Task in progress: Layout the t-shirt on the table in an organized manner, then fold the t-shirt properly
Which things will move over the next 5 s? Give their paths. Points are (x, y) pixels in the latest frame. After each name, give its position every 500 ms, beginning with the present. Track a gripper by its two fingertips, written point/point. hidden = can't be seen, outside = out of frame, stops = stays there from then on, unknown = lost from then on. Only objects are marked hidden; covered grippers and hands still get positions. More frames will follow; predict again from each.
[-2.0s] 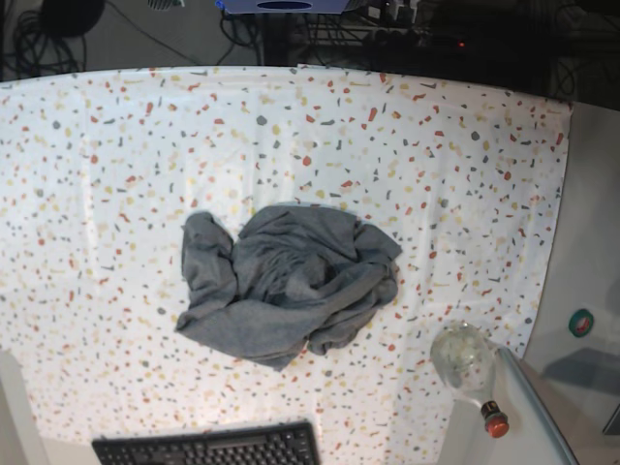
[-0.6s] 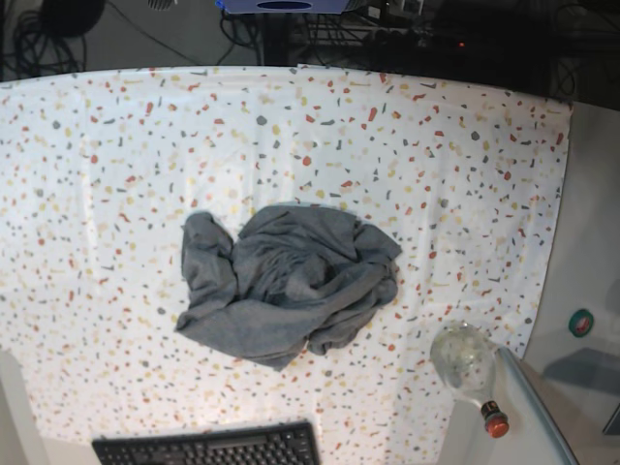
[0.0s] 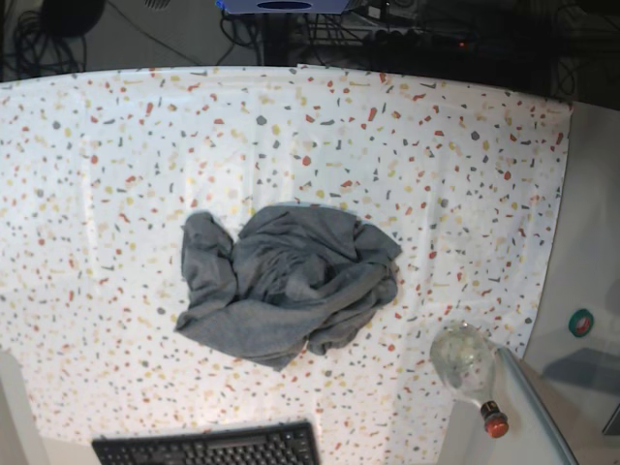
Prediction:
gray t-shirt: (288, 284) (288, 284) (288, 284) (288, 284) (288, 284) (287, 267) (221, 220) (221, 220) (221, 220) (221, 220) (218, 228)
robot's left gripper: outside (489, 71)/(488, 71) (466, 120)/(466, 120) (515, 98)/(502, 100) (525, 127)/(512, 129) (524, 131)/(511, 133) (521, 133)/(508, 135) (521, 126)/(508, 129) (520, 122)/(507, 125) (520, 125)/(507, 128) (514, 126)/(501, 128)
robot's right gripper: outside (74, 67)/(74, 67) (222, 254)/(222, 254) (375, 317)/(340, 341) (324, 348)/(289, 361) (305, 293)/(289, 299) (283, 267)/(250, 278) (275, 283)/(240, 287) (248, 280)/(213, 280) (269, 275)/(234, 275) (268, 301)/(265, 301)

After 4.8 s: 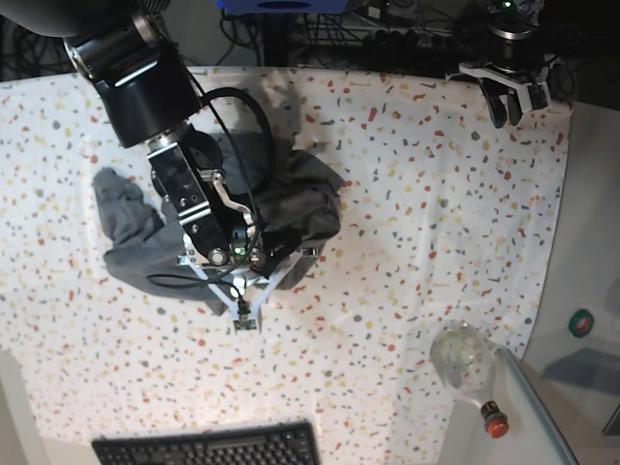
gray t-shirt: (221, 220) (214, 239) (206, 259) (198, 265) (194, 270) (176, 316) (150, 327) (125, 300) (120, 294) stops
robot's left gripper: (520, 123)/(507, 126) (430, 160)/(430, 160) (295, 220)/(295, 220) (355, 292)/(355, 292) (345, 296)/(345, 296) (454, 273)/(454, 274) (481, 252)/(480, 252) (477, 252)/(477, 252) (473, 232)/(453, 235) (451, 242)/(430, 244) (372, 271)/(351, 269)
robot's right gripper: (256, 279)/(254, 279) (233, 354)/(230, 354) (143, 388)/(140, 388) (53, 396)/(50, 396) (44, 415)/(42, 415) outside (21, 412)/(19, 412) outside (75, 255)/(21, 247) (136, 201)/(85, 210) (110, 218)/(83, 221)

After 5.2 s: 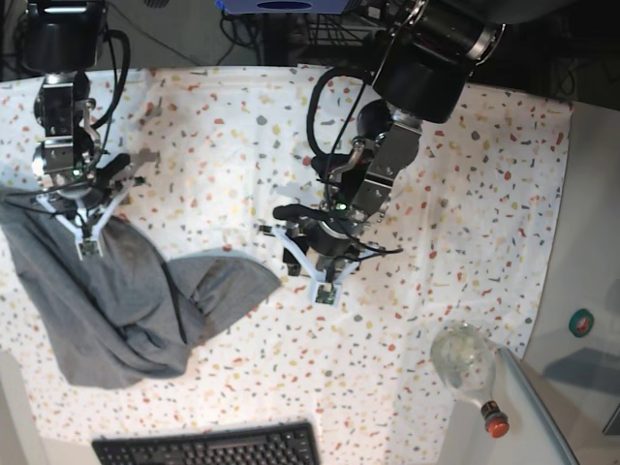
gray t-shirt: (120, 294) (120, 294) (120, 294) (120, 294) (192, 269) (213, 231) (187, 312) (180, 400) (201, 326) (206, 306) (208, 298)
robot's left gripper: (324, 280)/(302, 277) (308, 287)/(289, 293) (299, 287)/(280, 294) (280, 284)/(278, 284) (409, 283)/(407, 284) (456, 245)/(455, 246) outside outside (452, 300)/(451, 300) (433, 262)/(432, 263) (433, 247)/(432, 248)
robot's right gripper: (99, 215)/(97, 215) (97, 210)/(95, 210) (97, 209)/(95, 209) (96, 209)/(94, 210) (85, 206)/(83, 207) (51, 231)/(49, 232) (5, 413)/(3, 413) outside outside (35, 299)/(33, 299) (58, 215)/(23, 213)

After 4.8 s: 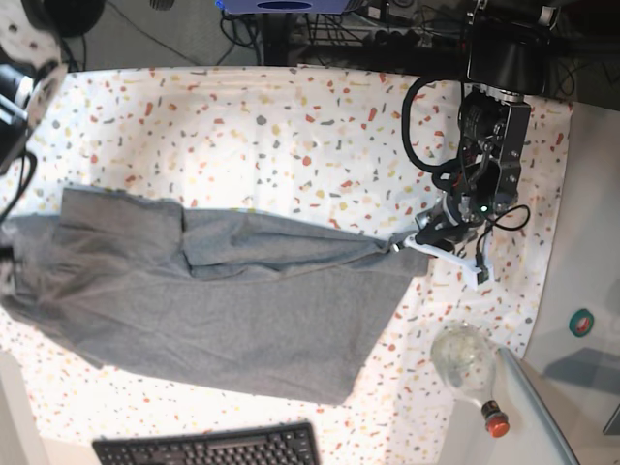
gray t-shirt: (208, 298) (208, 298) (208, 298) (204, 274) (201, 246) (201, 239) (201, 235) (201, 235) (190, 248) (187, 337) (177, 398)
robot's left gripper: (434, 251)/(433, 251) (433, 247)/(432, 248) (438, 247)/(437, 248) (445, 243)/(443, 243) (439, 170)/(438, 171) (440, 159)/(438, 159) (438, 146)/(437, 146) (438, 148)/(437, 148) (443, 152)/(441, 152) (422, 391)/(420, 391) outside
robot's right gripper: (10, 286)/outside (67, 225)/(34, 219) (89, 215)/(57, 210) (40, 186)/(40, 186) (34, 82)/(33, 82) (37, 86)/(10, 79) (2, 172)/outside (37, 185)/(17, 175) outside outside outside

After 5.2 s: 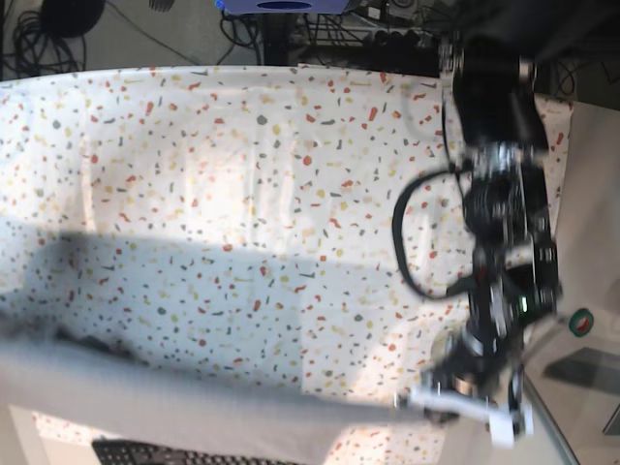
gray t-shirt: (170, 402) (160, 258) (163, 253) (163, 253) (163, 253) (163, 253) (163, 253) (162, 252) (162, 251) (161, 249) (174, 244)
robot's left gripper: (451, 433)/(449, 434) (446, 228)/(446, 228) (415, 203)/(415, 203) (396, 150)/(370, 168) (332, 154)/(307, 164) (332, 123)/(316, 129) (351, 121)/(337, 131) (318, 136)/(302, 143) (301, 129)/(301, 129) (310, 126)/(309, 126) (375, 143)/(375, 144)

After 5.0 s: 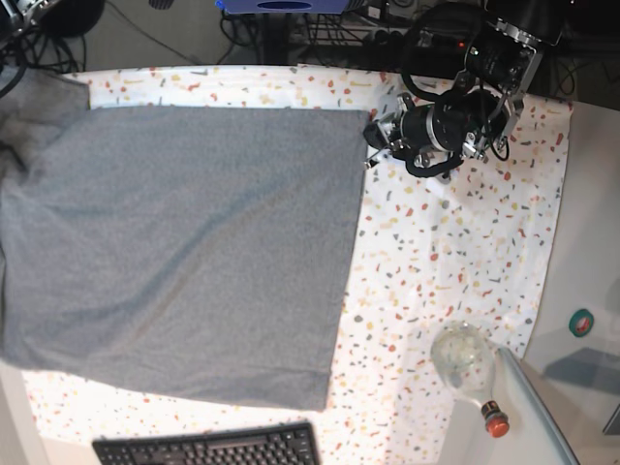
robot's left gripper: (375, 143)/(375, 144) (412, 159)/(412, 159) (381, 110)/(380, 110) (411, 129)/(411, 129) (407, 130)/(387, 153) (388, 122)/(371, 148) (352, 126)/(350, 129) (351, 123)/(350, 124) (355, 126)/(354, 127) (370, 133)/(369, 135) (369, 136)/(368, 137)
robot's right gripper: outside outside (41, 173)/(1, 169) (42, 174)/(1, 170) (42, 174)/(2, 170) (42, 174)/(2, 170) (40, 174)/outside outside (10, 139)/outside (7, 139)/outside (9, 126)/outside

